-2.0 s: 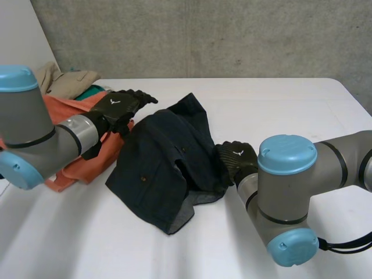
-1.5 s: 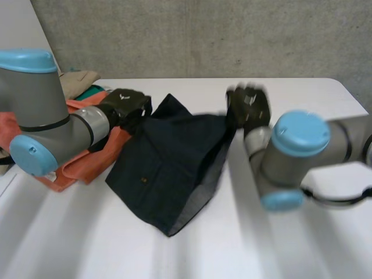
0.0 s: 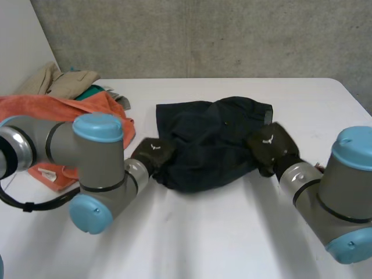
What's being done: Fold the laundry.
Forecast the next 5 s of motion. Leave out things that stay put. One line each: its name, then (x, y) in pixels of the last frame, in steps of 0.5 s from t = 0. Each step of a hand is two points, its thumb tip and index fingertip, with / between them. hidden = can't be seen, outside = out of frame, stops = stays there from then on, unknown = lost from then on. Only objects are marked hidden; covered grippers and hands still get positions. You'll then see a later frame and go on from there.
dark navy shorts: (210, 142) (205, 158) (201, 174) (197, 182) (196, 179) (199, 172) (195, 122) (195, 84) (205, 180) (202, 202) (199, 201)
left robot hand: (164, 173)/(173, 159) (144, 167)/(157, 139) (123, 161)/(140, 120) (116, 179)/(134, 138) (129, 234)/(144, 212) (117, 191)/(131, 174) (115, 77)/(124, 63) (113, 73)/(122, 61) (129, 231)/(143, 209) (121, 175)/(136, 143) (118, 163)/(129, 141)
right robot hand: (260, 168)/(250, 152) (264, 174)/(251, 150) (267, 181)/(253, 149) (267, 193)/(252, 160) (262, 213)/(247, 192) (283, 196)/(270, 179) (284, 103)/(276, 92) (278, 77)/(270, 68) (288, 205)/(276, 189) (290, 219)/(270, 198) (288, 219)/(268, 200)

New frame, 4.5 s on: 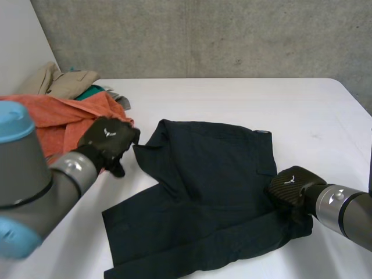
dark navy shorts: (202, 202) (199, 201) (196, 201) (195, 202) (194, 201) (193, 199) (191, 196) (190, 193) (196, 185) (204, 128) (212, 72)
left robot hand: (121, 175)/(136, 143) (118, 163)/(129, 141) (115, 157)/(123, 142) (121, 170)/(131, 147) (136, 163)/(147, 144) (121, 158)/(132, 141) (112, 192)/(124, 171) (115, 266)/(134, 234) (123, 256)/(138, 230) outside outside
right robot hand: (290, 219)/(270, 198) (288, 219)/(268, 200) (287, 220)/(267, 201) (289, 220)/(269, 201) (288, 220)/(268, 200) (288, 219)/(267, 200) (285, 209)/(266, 192) (280, 193)/(265, 174) (288, 210)/(263, 169) outside outside

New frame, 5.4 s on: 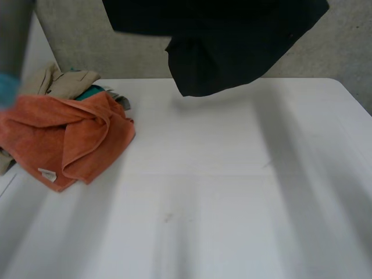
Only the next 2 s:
dark navy shorts: (218, 26) (229, 98) (239, 170) (241, 185) (243, 182)
left robot hand: outside outside (142, 201)/(164, 171) (155, 213)/(177, 174) (170, 220)/(187, 188)
right robot hand: outside outside (317, 199)/(297, 178) (315, 190)/(292, 166) (318, 180)/(297, 159)

